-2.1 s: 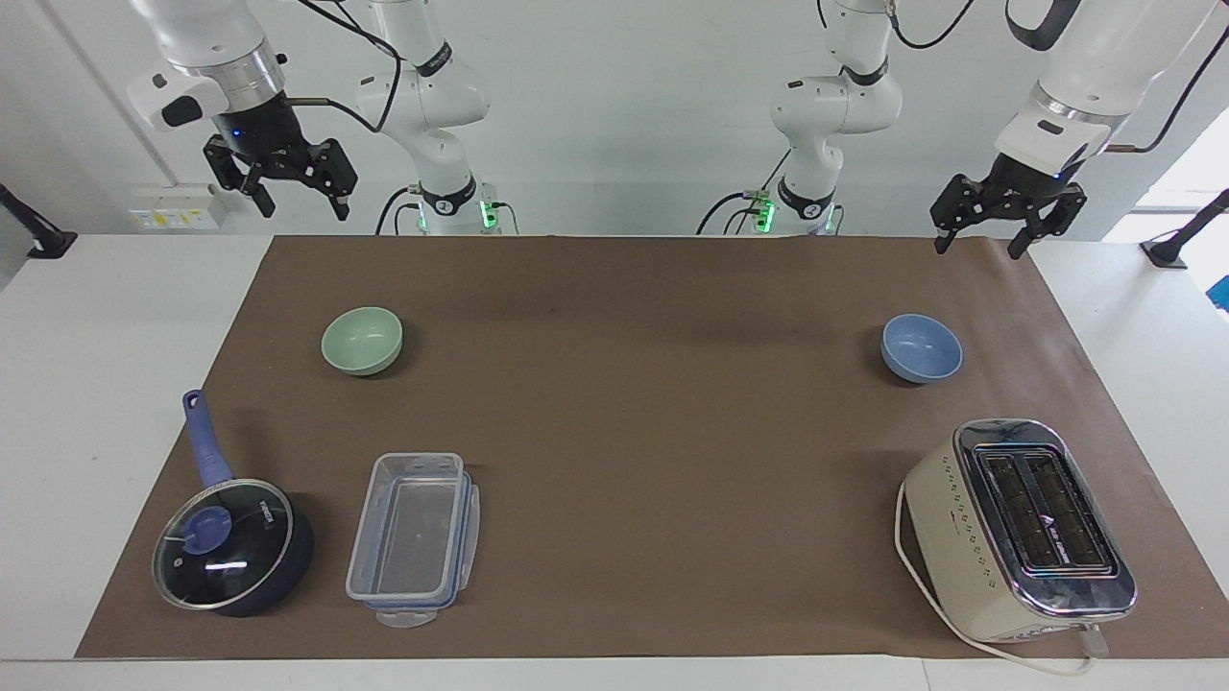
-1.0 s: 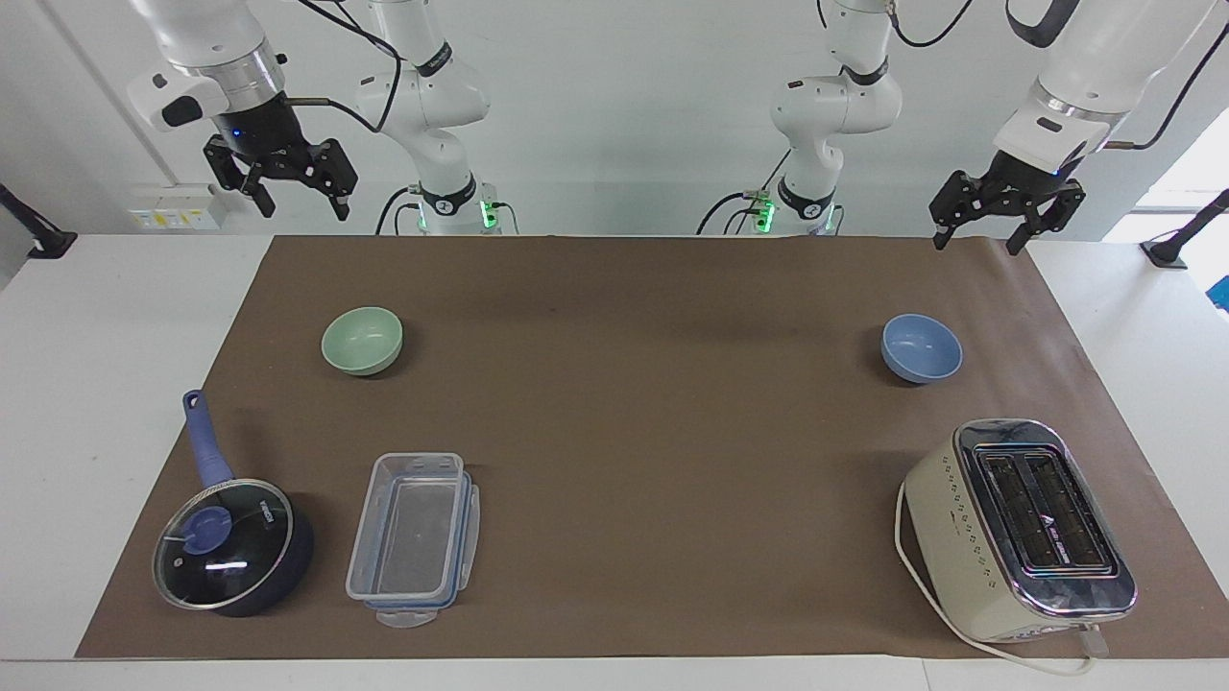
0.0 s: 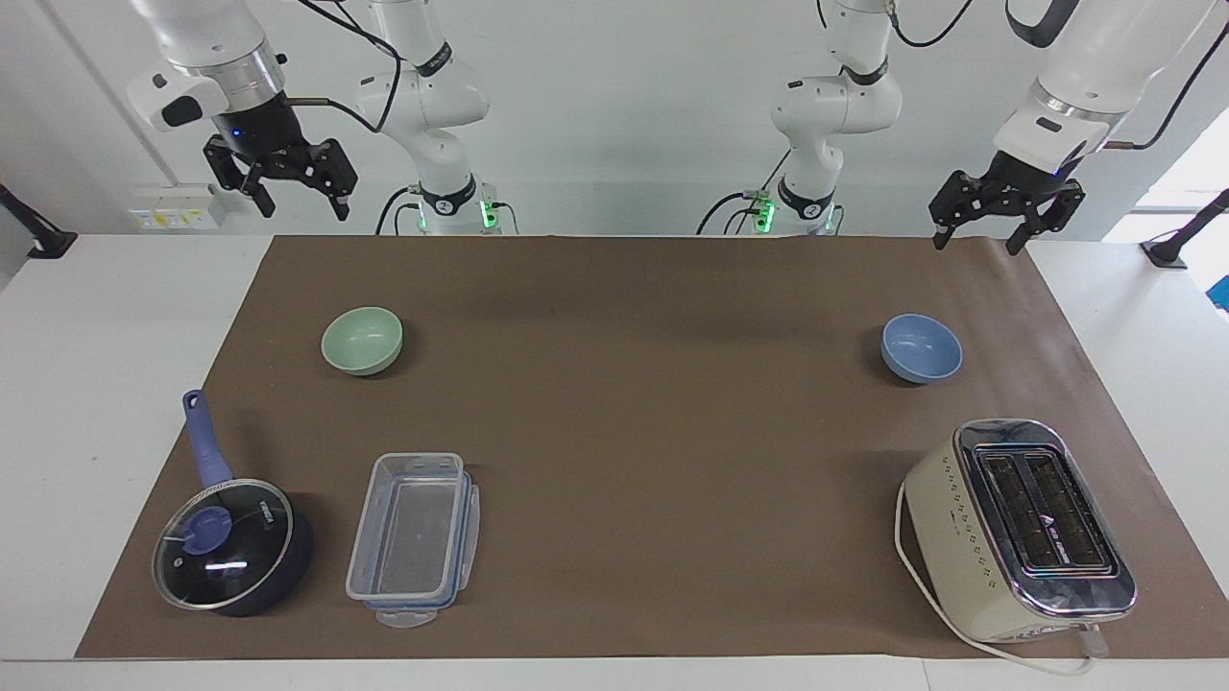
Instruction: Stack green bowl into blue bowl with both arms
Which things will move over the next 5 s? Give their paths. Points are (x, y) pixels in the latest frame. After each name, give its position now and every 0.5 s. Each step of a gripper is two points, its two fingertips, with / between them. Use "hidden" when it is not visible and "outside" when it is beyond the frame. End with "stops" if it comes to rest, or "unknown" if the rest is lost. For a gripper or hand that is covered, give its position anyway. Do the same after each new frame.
blue bowl: (922, 347) (922, 347) (922, 347) (922, 347) (922, 347) (922, 347) (922, 347) (922, 347) (922, 347) (922, 344) (889, 335)
robot's left gripper: (943, 245)/(1011, 249) (943, 245)/(1011, 249) (947, 245)/(1015, 249) (970, 251)/(1037, 253) (978, 283)/(1041, 285) (969, 311)/(1026, 317) (951, 327)/(999, 335) (943, 342)/(985, 350) (937, 350)/(965, 355) (950, 354)/(952, 354) (930, 343)/(932, 343)

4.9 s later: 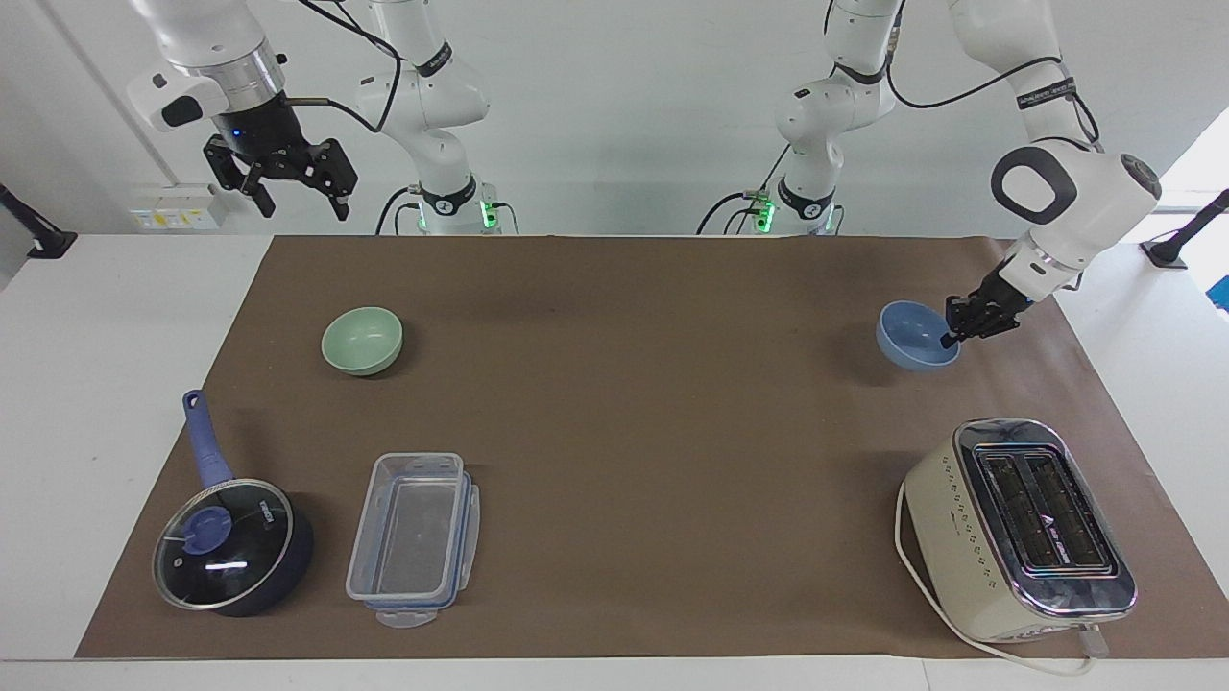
blue bowl: (918, 336) (801, 334) (672, 339) (626, 335) stops
robot's left gripper: (948, 346)/(949, 346) (837, 342)/(839, 342) (699, 346)/(701, 346) (648, 341)/(658, 342) (664, 337)/(713, 339) (837, 313)/(898, 315) (961, 264)/(1029, 268) (968, 267)/(1040, 271) (958, 263)/(1030, 268) stops
robot's right gripper: (273, 213)/(342, 216) (273, 213)/(342, 216) (273, 213)/(342, 216) (272, 214)/(341, 217) (265, 262)/(331, 260) (290, 321)/(349, 315) (301, 339)/(358, 331) (296, 351)/(352, 342) (304, 361)/(349, 351) (326, 358)/(330, 357) (325, 350)/(328, 349)

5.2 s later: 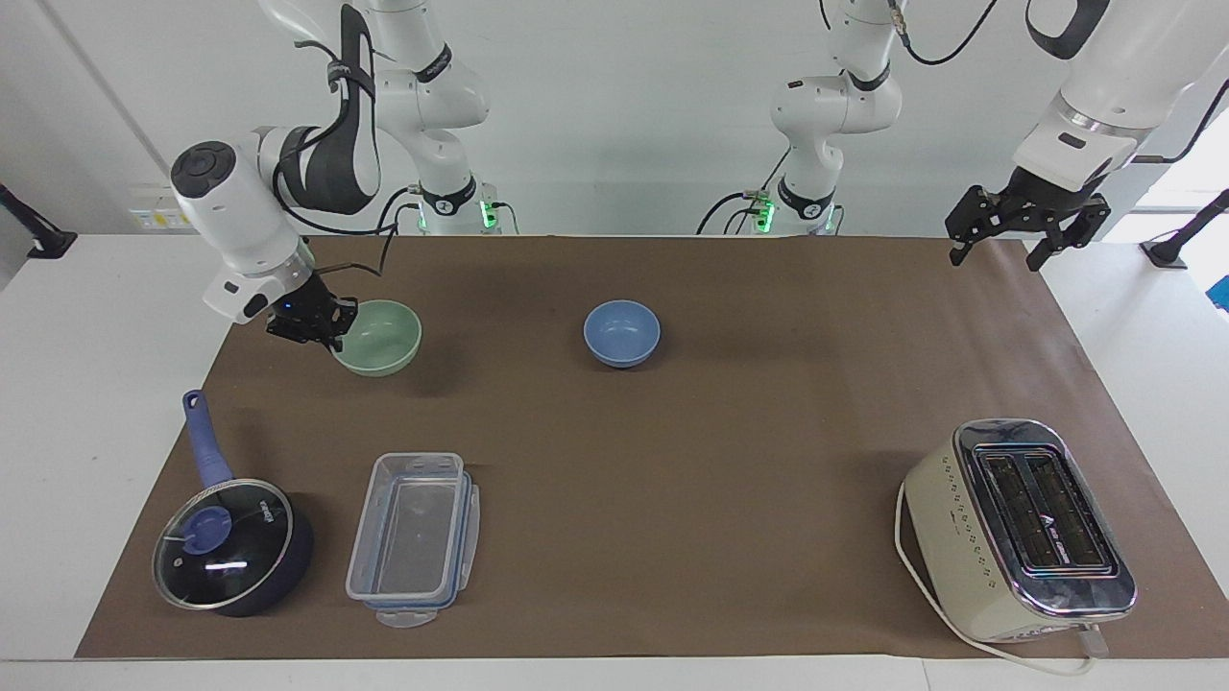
green bowl: (376, 338) (441, 338) (541, 326) (603, 317) (624, 323) stops
robot's right gripper: (337, 349)/(340, 348) (396, 348)/(399, 348) (508, 334)/(511, 334) (568, 321)/(571, 321) (586, 332)/(588, 331) (583, 332)/(586, 332) (585, 332)/(587, 332) (582, 333)/(592, 331) (537, 336)/(588, 331) (443, 288)/(500, 290) (338, 286)/(396, 287)

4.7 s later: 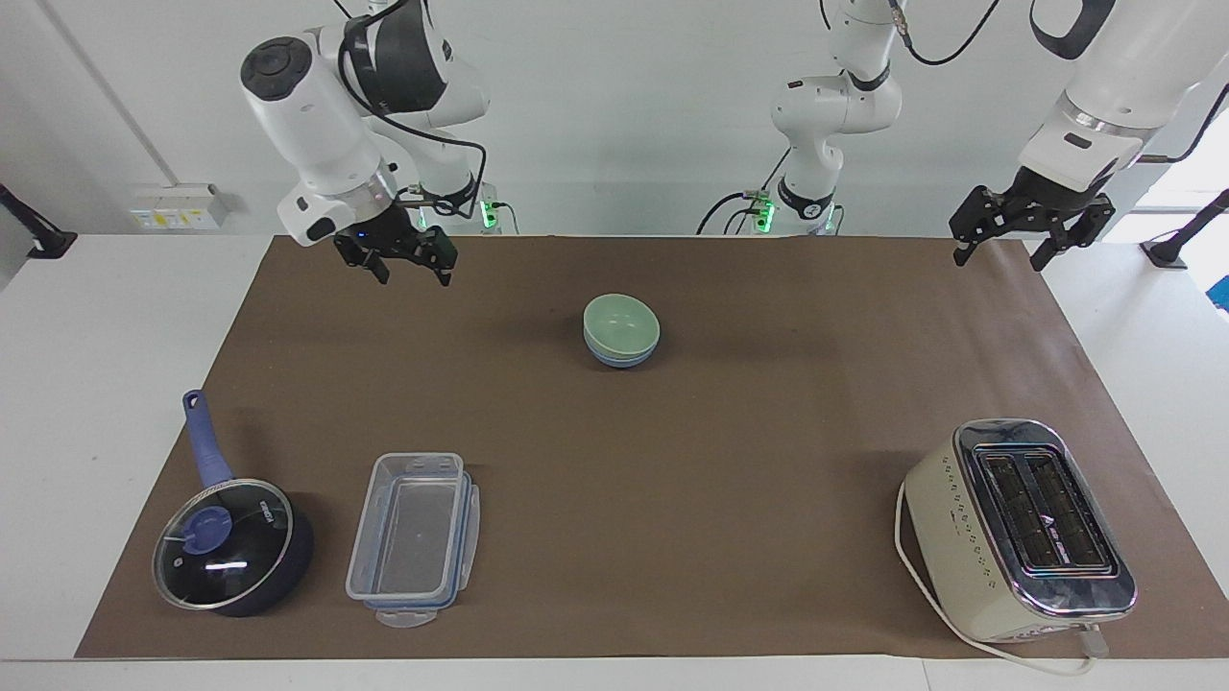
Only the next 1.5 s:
robot's right gripper: (391, 280)/(448, 282) (306, 289)/(365, 289) (249, 256)/(315, 257) (253, 232)/(325, 233)

